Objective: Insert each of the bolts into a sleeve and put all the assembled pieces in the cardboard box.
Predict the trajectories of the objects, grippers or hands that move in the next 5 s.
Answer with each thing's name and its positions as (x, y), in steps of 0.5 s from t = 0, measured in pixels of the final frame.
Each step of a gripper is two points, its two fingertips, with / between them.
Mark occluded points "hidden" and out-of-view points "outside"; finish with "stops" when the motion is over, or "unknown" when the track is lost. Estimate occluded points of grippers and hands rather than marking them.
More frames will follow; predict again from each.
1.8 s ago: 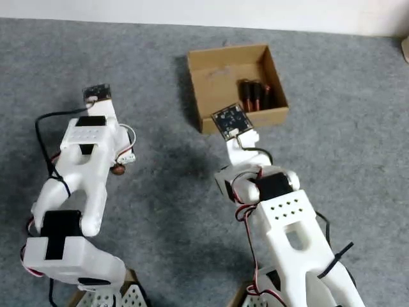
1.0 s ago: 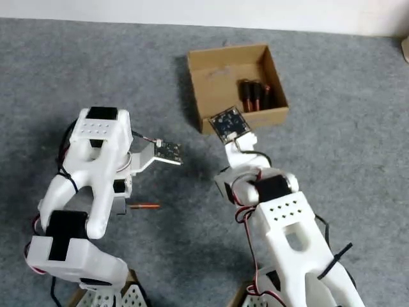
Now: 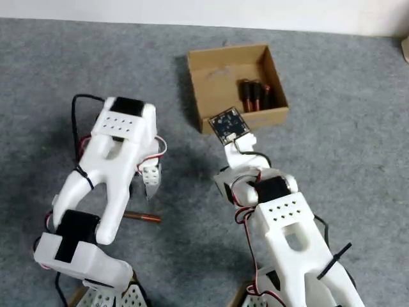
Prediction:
copper bolt: (137, 216) (137, 216) (137, 216) (137, 216) (137, 216) (137, 213) (136, 209) (131, 206) (123, 203) stops
left gripper: (130, 198)/(148, 201) (127, 225)/(144, 223) (131, 222)/(175, 188) (130, 233)/(181, 200) (131, 237)/(179, 201) (131, 231)/(168, 204) (132, 222)/(154, 209) (127, 216)/(141, 210) (115, 216)/(134, 206) (111, 217)/(140, 202) (115, 210)/(138, 200)

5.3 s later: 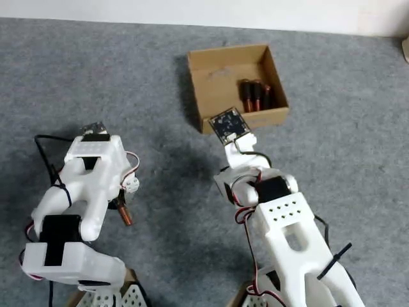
copper bolt: (120, 204) (115, 171) (104, 141) (135, 145) (166, 148) (191, 152) (194, 156) (196, 160) (200, 163) (201, 164) (200, 173)
left gripper: (114, 209)/(127, 202) (110, 171)/(121, 170) (98, 142)/(109, 142) (130, 145)/(141, 144) (161, 148)/(173, 147) (187, 151)/(199, 149) (189, 155)/(201, 153) (192, 159)/(204, 156) (194, 162)/(207, 160) (195, 162)/(208, 161) (195, 172)/(208, 170)
right gripper: (222, 170)/(232, 166) (222, 170)/(232, 166) (219, 174)/(229, 168) (212, 176)/(221, 170) (205, 177)/(214, 172) (199, 178)/(209, 173) (201, 177)/(212, 172) (203, 177)/(214, 170) (204, 177)/(215, 170) (204, 177)/(215, 170) (201, 180)/(211, 173)

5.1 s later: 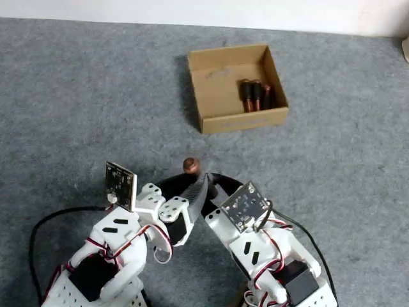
copper bolt: (199, 176) (201, 174) (206, 179) (212, 184) (210, 185) (221, 169) (243, 93) hidden hidden (232, 111) (232, 111)
black sleeve: (210, 190) (214, 191) (213, 188) (213, 186) (212, 187) (223, 172) hidden hidden hidden (233, 111) (233, 111)
left gripper: (195, 175)/(208, 173) (199, 171)/(212, 172) (188, 166)/(200, 165) (176, 161)/(188, 157) (162, 154)/(171, 152) (145, 149)/(153, 148) (137, 145)/(144, 143) (136, 145)/(144, 143) (136, 145)/(144, 143) (137, 145)/(144, 143) (137, 157)/(145, 157)
right gripper: (201, 180)/(210, 173) (206, 180)/(219, 174) (204, 179)/(217, 172) (203, 178)/(215, 170) (201, 179)/(214, 171) (213, 165)/(225, 159) (236, 90)/(247, 86) (240, 93)/(252, 90) (242, 96)/(255, 93) (243, 96)/(266, 93) (259, 69)/(295, 67)

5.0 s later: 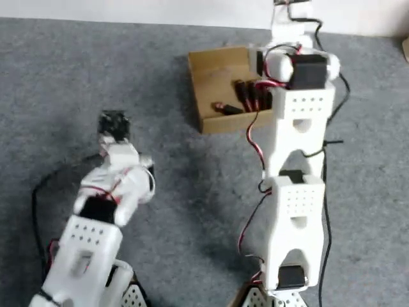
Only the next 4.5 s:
left gripper: (137, 157)/(145, 157) (150, 156)/(156, 159) (125, 189)/(132, 191) (129, 203)/(135, 205) (130, 209)/(137, 212) stops
right gripper: (259, 69)/(295, 67) (265, 99)/(321, 88) (263, 175)/(319, 160) (273, 190)/(322, 181) (276, 205)/(300, 202) (275, 212)/(285, 212) stops

